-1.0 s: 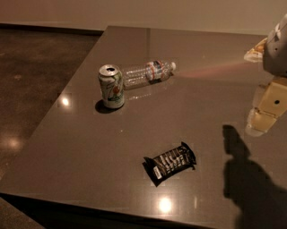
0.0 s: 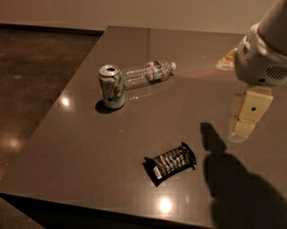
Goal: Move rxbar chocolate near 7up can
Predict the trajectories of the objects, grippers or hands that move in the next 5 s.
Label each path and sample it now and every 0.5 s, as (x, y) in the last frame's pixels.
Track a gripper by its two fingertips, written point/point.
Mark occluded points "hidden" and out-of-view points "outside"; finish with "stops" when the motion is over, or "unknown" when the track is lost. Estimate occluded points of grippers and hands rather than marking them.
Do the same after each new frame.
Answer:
black chocolate RXBAR: (171, 163) (171, 163) (171, 163) (171, 163) (171, 163) (171, 163) (171, 163) (171, 163) (170, 163) (171, 159) (162, 152)
robot gripper: (218, 67)/(235, 140) (203, 80)/(226, 152) (187, 93)/(217, 165) (180, 104)/(213, 174) (175, 113)/(211, 182) (169, 119)/(206, 187) (165, 122)/(202, 189) (166, 134)/(191, 182) (170, 148)/(181, 170) (172, 145)/(180, 163) (164, 137)/(171, 152)

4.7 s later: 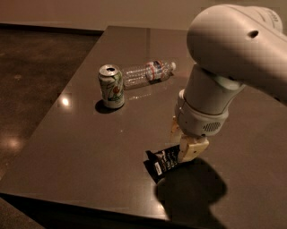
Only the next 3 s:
black chocolate RXBAR: (171, 158) (157, 149) (143, 141) (129, 131) (121, 123) (119, 117) (126, 113)
robot gripper: (173, 144)/(180, 161) (160, 134)/(166, 148) (148, 124)/(152, 135) (135, 114)/(139, 124) (126, 107)/(130, 117) (123, 101)/(128, 113) (128, 98)/(136, 115)

